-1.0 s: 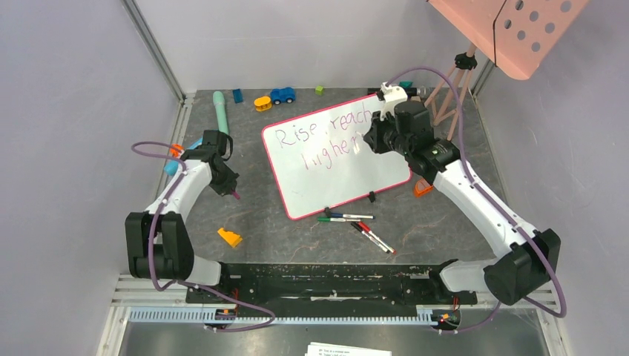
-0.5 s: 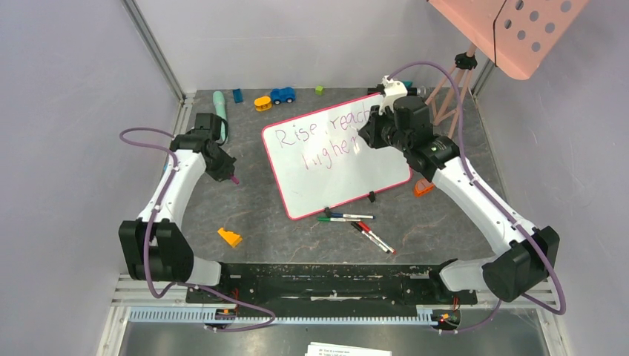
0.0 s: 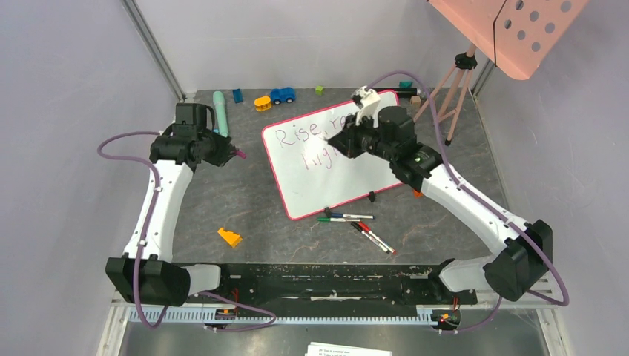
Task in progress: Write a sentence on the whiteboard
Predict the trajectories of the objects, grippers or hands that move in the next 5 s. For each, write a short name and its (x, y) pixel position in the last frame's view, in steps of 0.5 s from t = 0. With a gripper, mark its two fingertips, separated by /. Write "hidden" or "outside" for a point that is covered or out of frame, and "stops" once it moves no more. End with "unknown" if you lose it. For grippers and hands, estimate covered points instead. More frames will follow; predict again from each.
white marker with magenta ink: (340, 146) (300, 151) (289, 151) (283, 151) (281, 150) (280, 150) (279, 149) (272, 146) (266, 146) (297, 159) hidden
magenta marker cap: (241, 154) (253, 144) (256, 143) (257, 144) (258, 145) (259, 145) (259, 143) (254, 140) (248, 142) (279, 154) hidden
robot's left gripper: (235, 151)/(235, 151) (248, 141)/(248, 141) (250, 140)/(250, 140) (252, 142)/(252, 142) (254, 143)/(254, 143) (255, 144)/(255, 144) (257, 143)/(257, 143) (253, 140)/(253, 140) (242, 138)/(242, 138) (253, 169)/(258, 139) (234, 174)/(252, 152)
robot's right gripper: (329, 140)/(330, 140) (296, 149)/(297, 148) (286, 149)/(286, 149) (282, 149)/(283, 148) (282, 150)/(283, 149) (282, 150)/(282, 149) (278, 146)/(279, 146) (266, 144)/(266, 143) (254, 142)/(255, 141) (283, 164)/(284, 163) (368, 170)/(369, 170)

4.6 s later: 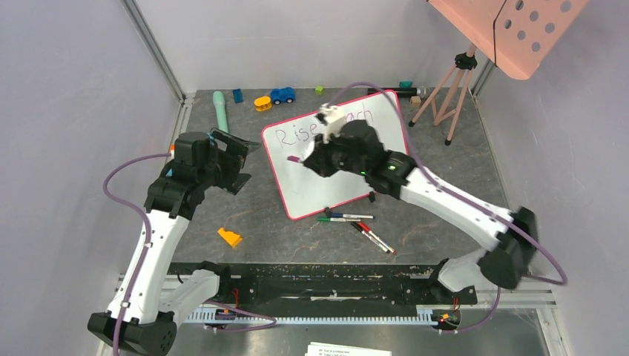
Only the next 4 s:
white marker with magenta ink: (311, 164) hidden hidden hidden (395, 215) stops
magenta marker cap: (293, 158) hidden hidden hidden (380, 204) stops
robot's left gripper: (249, 173)/(258, 145) (233, 178)/(252, 157) (232, 190)/(253, 173) (232, 194)/(254, 178) (233, 194)/(255, 179) (227, 185)/(251, 174) (216, 186)/(241, 179) (220, 172)/(245, 168) (220, 169)/(245, 165)
robot's right gripper: (305, 162)/(306, 161) (383, 180)/(384, 180) (407, 199)/(409, 198) (402, 199)/(405, 199) (390, 193)/(417, 191) (428, 185)/(453, 196) (422, 183)/(449, 186) (422, 170)/(452, 172) (422, 170)/(451, 172)

